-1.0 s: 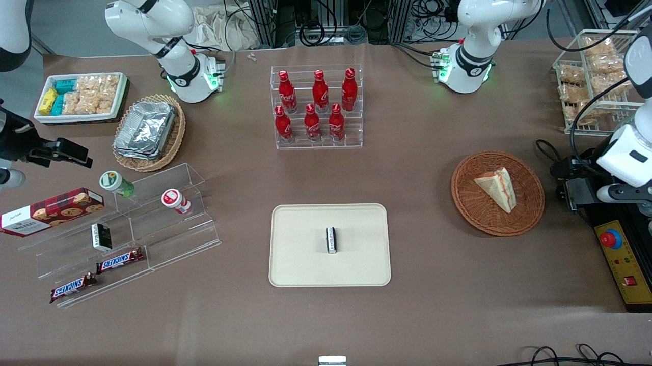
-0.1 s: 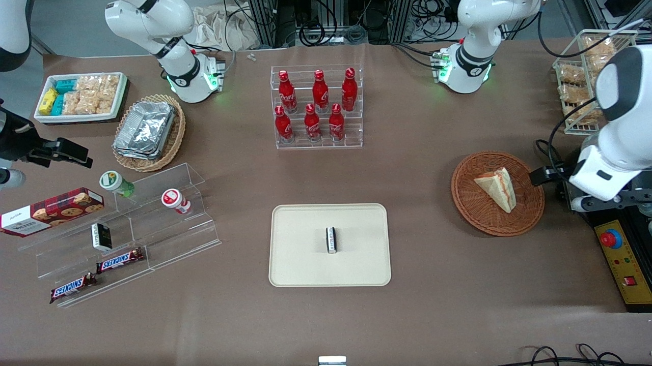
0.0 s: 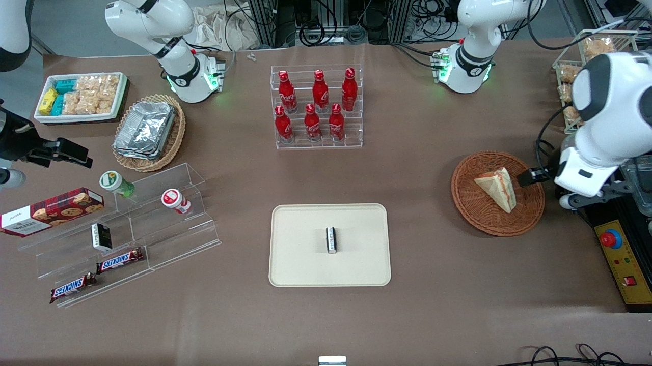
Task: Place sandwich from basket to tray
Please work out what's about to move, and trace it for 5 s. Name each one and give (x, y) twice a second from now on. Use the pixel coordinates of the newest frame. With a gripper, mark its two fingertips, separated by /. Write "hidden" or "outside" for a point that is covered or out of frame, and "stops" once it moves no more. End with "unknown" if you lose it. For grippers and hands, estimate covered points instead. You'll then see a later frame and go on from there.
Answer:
wrapped triangular sandwich: (497, 189) (497, 189) (497, 189) (497, 189) (497, 189) (497, 189) (497, 189) (497, 189) (499, 189) (511, 174) (495, 177)
gripper: (524, 185)/(558, 176) (517, 185)/(542, 171) (512, 191)/(534, 175) (506, 194)/(525, 178) (501, 191)/(520, 176) (498, 190)/(516, 175) (491, 191)/(508, 174) (486, 192)/(500, 178) (492, 188)/(499, 182) (504, 169)/(510, 165) (492, 165)/(500, 164)

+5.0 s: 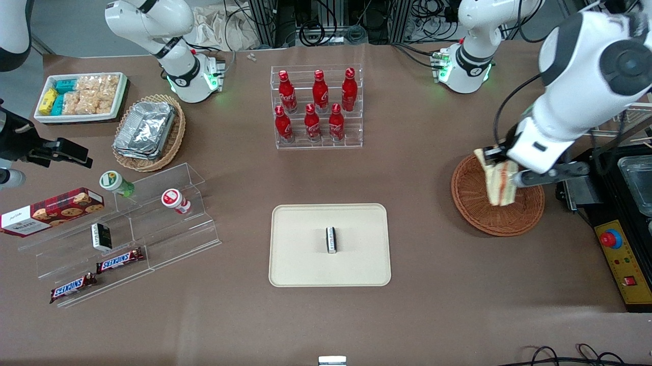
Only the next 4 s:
wrapped triangular sandwich: (496, 177) (449, 197) (413, 213) (396, 229) (381, 243) (378, 249) stops
gripper: (493, 165)/(501, 163) (444, 186)/(452, 186) (411, 198)/(418, 197) (391, 215)/(397, 216) (377, 234)/(383, 234) (375, 241)/(381, 241) (366, 244)/(391, 243) (384, 241)/(416, 237) (453, 211)/(488, 205)

